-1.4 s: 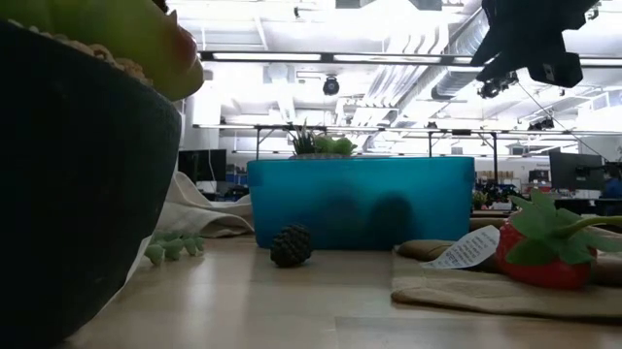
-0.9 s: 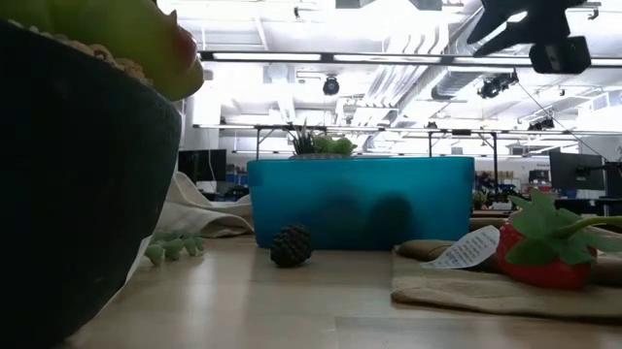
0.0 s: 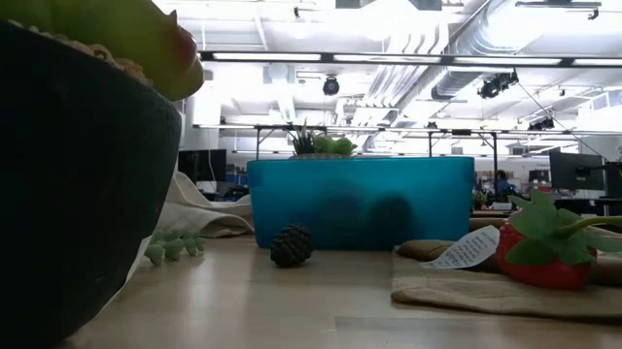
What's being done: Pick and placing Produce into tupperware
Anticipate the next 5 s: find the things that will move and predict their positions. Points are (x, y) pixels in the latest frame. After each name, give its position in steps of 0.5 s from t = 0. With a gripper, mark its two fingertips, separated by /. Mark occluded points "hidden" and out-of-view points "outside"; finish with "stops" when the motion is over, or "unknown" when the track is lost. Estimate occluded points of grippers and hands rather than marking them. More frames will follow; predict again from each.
red toy strawberry: (546, 250) (546, 250) (546, 250) (545, 250) (544, 251) (543, 251) (545, 253) (547, 254) (544, 236) (518, 142) (459, 41)
robot's left gripper: (115, 34)/(113, 25) (89, 26)/(85, 17) (50, 12)/(43, 1) (32, 31)/(24, 22) (35, 33)/(25, 23) (33, 35)/(24, 25) (28, 41)/(18, 31) stops
robot's right gripper: outside outside outside/(578, 26) (471, 109)/(547, 128) (498, 199)/(577, 208) (483, 245)/(558, 248) (495, 247)/(569, 248) (502, 264)/(572, 266) (512, 264)/(571, 266) (491, 164)/(546, 172) (433, 56)/(489, 77)

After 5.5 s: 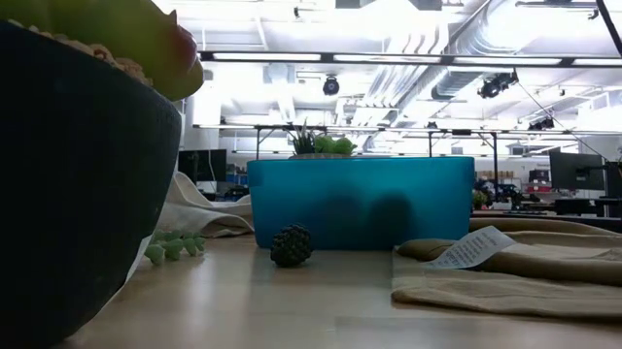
red toy strawberry: hidden hidden (364, 16) (343, 54) (347, 50) (351, 46) (355, 42) (395, 76) (410, 112) (392, 139) (387, 141)
robot's left gripper: (25, 43)/(16, 34) (28, 44)/(19, 35) (42, 48)/(34, 40) (62, 50)/(57, 42) (89, 61)/(88, 55) (110, 57)/(110, 50) (120, 51)/(121, 45) (121, 53)/(123, 46) (122, 84)/(123, 79) (131, 100)/(133, 95) (139, 96)/(141, 90)
robot's right gripper: outside outside (341, 13)/(365, 31) (338, 53)/(351, 66) (343, 39)/(348, 54) (349, 25)/(349, 42) (355, 36)/(354, 51) (398, 72)/(394, 84) (409, 110)/(407, 122) (389, 137)/(389, 147) (382, 142)/(383, 150)

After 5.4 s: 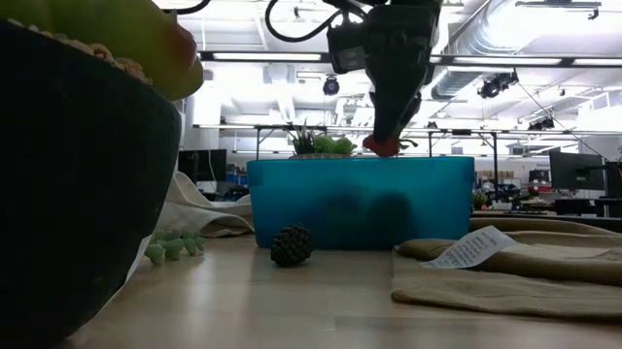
robot's left gripper: (139, 96)/(141, 90) (139, 96)/(141, 91) (138, 97)/(140, 91) (148, 93)/(147, 88) (227, 9)/(226, 4) outside (248, 10)/(249, 7) (251, 77)/(253, 74) (255, 109)/(260, 107) (263, 136)/(269, 134) (274, 128)/(279, 126)
robot's right gripper: (379, 143)/(381, 152) (377, 144)/(380, 153) (333, 103)/(340, 117) (351, 45)/(360, 52) (422, 33)/(433, 38) (462, 78)/(474, 84) (454, 105)/(467, 118) (441, 119)/(456, 128) (476, 95)/(484, 103) (491, 97)/(493, 102) (502, 130)/(500, 137)

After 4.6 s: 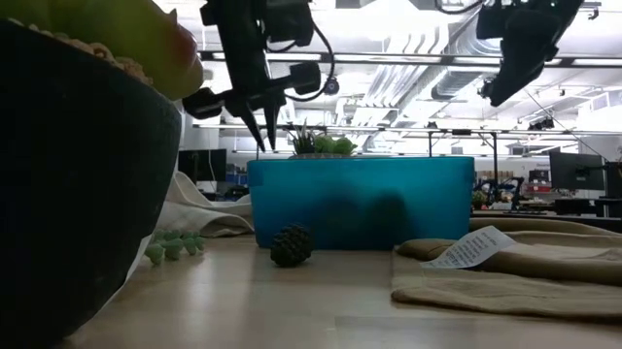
robot's left gripper: (264, 138)/(270, 137) (276, 122)/(282, 120) (294, 135)/(299, 134) (293, 153)/(300, 152) (295, 142)/(297, 140) (272, 147)/(269, 146) (272, 108)/(269, 106) (266, 112)/(263, 109) (276, 137)/(271, 137) (290, 150)/(275, 151) (291, 162)/(278, 162)
robot's right gripper: (492, 101)/(493, 106) (504, 136)/(502, 142) (504, 133)/(501, 140) (504, 133)/(501, 140) (500, 137)/(500, 143) (474, 131)/(488, 141) (465, 127)/(481, 138) (457, 122)/(473, 134) stops

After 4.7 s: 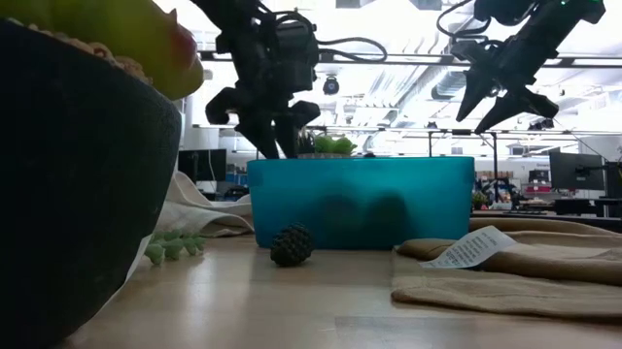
robot's left gripper: (292, 152)/(277, 153) (294, 168)/(282, 168) (288, 192)/(274, 192) (287, 205)/(274, 205) (290, 204)/(276, 205) (286, 210)/(273, 211) (285, 211)/(272, 211) (283, 211)/(272, 211) (278, 211)/(273, 211) (271, 212)/(265, 212) (271, 212)/(266, 212)

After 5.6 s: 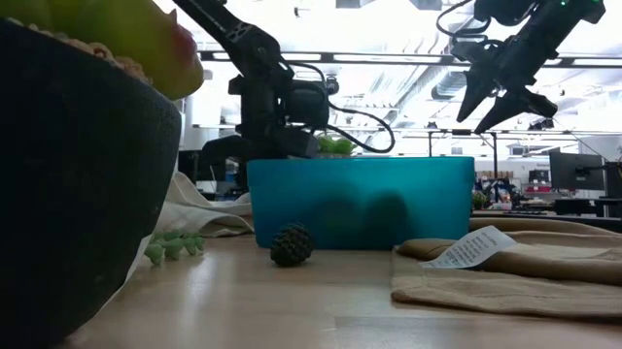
yellow-orange toy vegetable: hidden hidden (308, 160) (310, 102) (294, 57) (295, 44) (337, 49) (347, 100) (348, 139) (352, 143) (353, 145)
robot's left gripper: (260, 212)/(259, 212) (266, 204)/(266, 204) (300, 152)/(300, 152) (308, 93)/(308, 92) (293, 51)/(292, 50) (281, 37)/(280, 37) (336, 30)/(336, 29) (352, 96)/(353, 95) (345, 135)/(345, 134) (353, 133)/(353, 132) (352, 135)/(355, 130)
robot's right gripper: (458, 123)/(474, 134) (458, 123)/(474, 134) (458, 123)/(474, 134) (458, 123)/(474, 134) (458, 123)/(474, 134) (457, 122)/(473, 133) (460, 115)/(471, 128) (470, 112)/(479, 126) stops

